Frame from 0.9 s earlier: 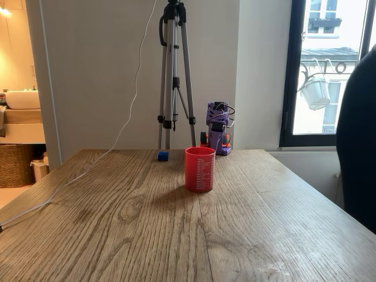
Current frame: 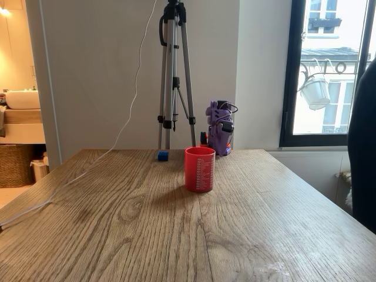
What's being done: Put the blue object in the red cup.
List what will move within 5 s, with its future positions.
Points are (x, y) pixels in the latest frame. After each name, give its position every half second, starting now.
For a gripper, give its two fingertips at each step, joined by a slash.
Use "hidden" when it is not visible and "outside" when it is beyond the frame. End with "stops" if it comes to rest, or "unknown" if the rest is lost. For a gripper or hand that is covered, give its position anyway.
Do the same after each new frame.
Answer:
blue block: (163, 156) (163, 156) (163, 156) (163, 156) (163, 156) (163, 156) (163, 156) (164, 156) (165, 156) (181, 145) (201, 132)
purple gripper: (222, 157)/(221, 155) (216, 153)/(216, 151) (192, 149)/(194, 149) (167, 145)/(172, 147) (159, 144)/(172, 149) (151, 143)/(172, 150) (142, 143)/(172, 151) (150, 149)/(171, 154) (158, 155)/(171, 157) (175, 146)/(185, 147) (195, 134)/(202, 135)

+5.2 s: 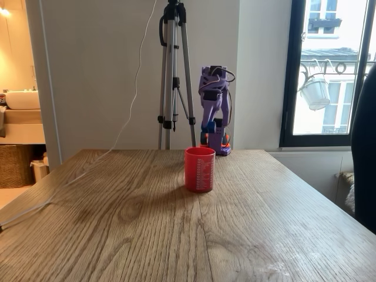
blue block: (209, 126) (202, 134) (195, 142) hidden hidden hidden hidden hidden hidden hidden hidden
purple gripper: (203, 129)/(209, 130) (197, 137)/(202, 138) (190, 145)/(195, 146) (188, 138)/(192, 149) (188, 122)/(191, 150) (195, 129)/(198, 146) (203, 137)/(204, 141) (211, 131)/(212, 131) (221, 116)/(220, 116) (221, 132)/(220, 132) (219, 156)/(218, 155)

